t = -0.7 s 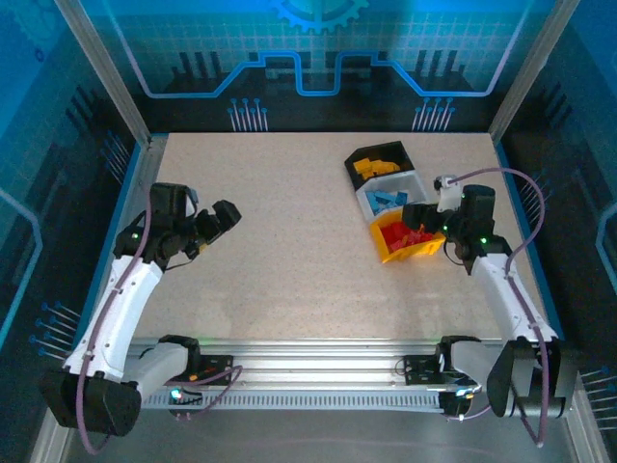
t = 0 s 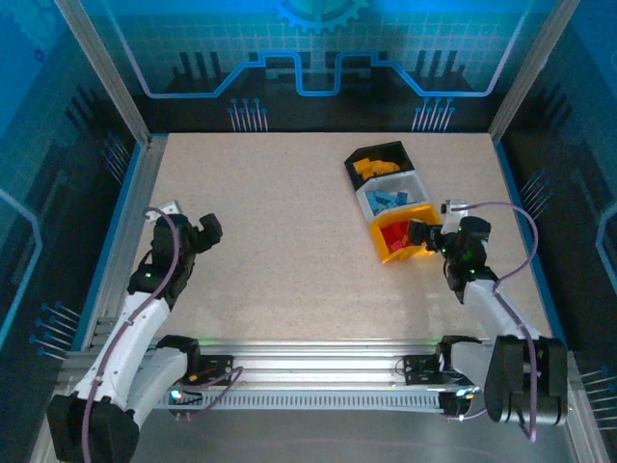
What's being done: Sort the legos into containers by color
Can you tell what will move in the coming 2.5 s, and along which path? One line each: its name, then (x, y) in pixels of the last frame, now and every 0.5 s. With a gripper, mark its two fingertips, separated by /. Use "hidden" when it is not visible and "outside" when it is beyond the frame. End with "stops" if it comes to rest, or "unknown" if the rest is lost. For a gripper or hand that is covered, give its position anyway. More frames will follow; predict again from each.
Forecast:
robot's left gripper: (175, 234)/(208, 220) (173, 221)/(208, 210) (189, 220)/(222, 214) (198, 213)/(231, 211) stops
robot's right gripper: (415, 220)/(448, 220) (410, 219)/(442, 218) (398, 217)/(430, 211) stops

